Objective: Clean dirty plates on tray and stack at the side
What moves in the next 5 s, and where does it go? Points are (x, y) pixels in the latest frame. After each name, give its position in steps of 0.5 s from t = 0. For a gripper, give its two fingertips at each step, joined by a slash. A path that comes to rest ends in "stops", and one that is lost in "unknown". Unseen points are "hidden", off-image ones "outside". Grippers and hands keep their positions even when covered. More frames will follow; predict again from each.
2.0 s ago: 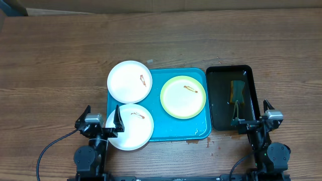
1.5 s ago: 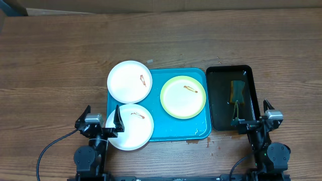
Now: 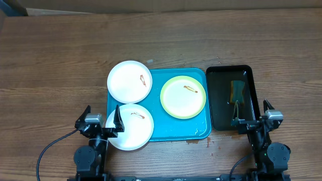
robot's left gripper: (89, 108)/(116, 106) (89, 108)/(116, 106) (89, 108)/(116, 106) (89, 108)/(116, 106) (89, 108)/(116, 106) (94, 106)/(120, 107) (94, 99)/(123, 103) (124, 93)/(143, 90) (153, 104)/(164, 103) (161, 108)/(168, 107) (161, 105)/(163, 105)
robot's right gripper: (237, 102)/(264, 101) (237, 102)/(264, 101) (237, 102)/(264, 101) (237, 102)/(264, 101) (237, 101)/(264, 100) (234, 103)/(260, 102) (244, 80)/(273, 83) (226, 71)/(250, 77) (229, 70)/(250, 75) (226, 73)/(245, 77) (224, 79)/(242, 83)

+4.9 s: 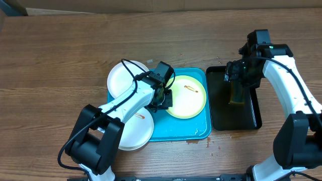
yellow-green plate: (184, 97) (183, 98) (177, 102) stops
robot's left gripper: (161, 106)/(165, 105) (159, 103)/(160, 103) (147, 98)/(155, 98) (151, 102)/(161, 102) (151, 102)/(161, 102) (151, 102)/(161, 103) (151, 102)/(161, 103) (150, 102)/(162, 102) (152, 100)/(162, 100) (151, 101)/(158, 101) (154, 101)/(154, 101)
robot's right gripper: (224, 78)/(242, 83) (226, 82)/(243, 87) (226, 87)/(244, 92) (228, 94)/(242, 98) (229, 97)/(242, 100) (236, 93)/(237, 93) (230, 83)/(244, 87) (229, 86)/(242, 90) (232, 92)/(238, 94) (232, 93)/(233, 93) (232, 95)/(233, 95)

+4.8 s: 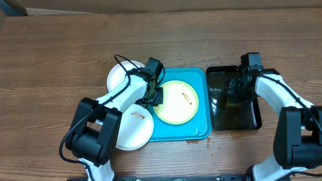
green and yellow sponge: (234, 95) (233, 97) (233, 99) (232, 99) (232, 98) (233, 97) (235, 92) (225, 89) (214, 86) (204, 86) (197, 91)
robot's right gripper: (232, 93)/(232, 93) (229, 96)/(235, 98) (227, 95)/(236, 97) (228, 98)/(235, 100) (232, 96)/(232, 96) (233, 94)/(233, 94) (236, 88)/(236, 88) (235, 90)/(235, 90) (230, 87)/(230, 87) (198, 83)/(198, 83) (194, 89)/(194, 89)

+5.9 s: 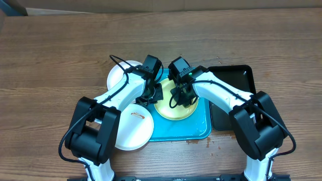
yellow-green plate: (176, 99) (176, 99) (176, 99) (177, 98) (178, 95) (180, 93) (191, 64) (218, 72) (231, 73) (231, 70) (210, 63)
green and yellow sponge: (186, 100) (210, 90) (230, 87) (235, 95) (235, 94) (234, 94) (234, 94) (234, 94) hidden hidden hidden
robot's left gripper: (153, 100)/(153, 100) (153, 100)/(153, 100) (152, 101)/(154, 100) (150, 101)/(157, 100) (153, 102)/(158, 101) (157, 92)/(157, 92) (165, 63)/(165, 63) (199, 67)/(199, 67) (216, 68)/(216, 68) (216, 66)/(216, 66) (212, 64)/(212, 64)
robot's right gripper: (182, 98)/(182, 98) (192, 85)/(192, 85) (233, 85)/(233, 85) (230, 93)/(237, 95) (249, 65)/(272, 76) (262, 66)/(284, 79) (263, 64)/(285, 77) stops

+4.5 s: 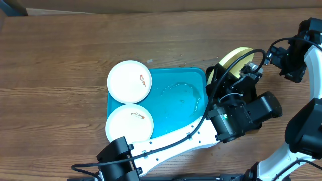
yellow-green plate: (230, 70) (209, 62) (187, 55) (141, 64) (94, 73) (76, 77) stops
white plate with sauce smear: (130, 82) (130, 82) (130, 82) (130, 82) (130, 82) (130, 82) (130, 82) (130, 82) (130, 82) (130, 82) (140, 84)
robot's left gripper: (216, 66)/(216, 66) (212, 64)/(212, 64) (161, 51)/(161, 51) (56, 70)/(56, 70) (55, 89)/(56, 88) (78, 93)/(86, 79) (98, 84)/(113, 78) (100, 88)/(111, 84) (105, 88)/(114, 86) (106, 86)/(116, 84) (109, 88)/(118, 86)

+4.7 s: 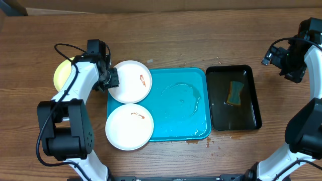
white plate with sauce smear: (130, 82) (148, 86) (165, 89) (176, 92) stops
robot's left gripper: (105, 85)/(115, 83) (118, 87)/(127, 86) (148, 90)/(158, 91) (150, 90)/(158, 90) (149, 93)/(156, 93) (149, 92)/(152, 92) (149, 93)/(151, 93) stops
robot's right gripper: (263, 64)/(285, 76) (263, 64)/(285, 76) (263, 64)/(285, 76) (263, 64)/(285, 76) (264, 57)/(285, 70) (242, 71)/(262, 84) (228, 90)/(248, 97) (230, 95)/(240, 98) (232, 89)/(245, 93) (237, 86)/(239, 87) (231, 100)/(235, 101)

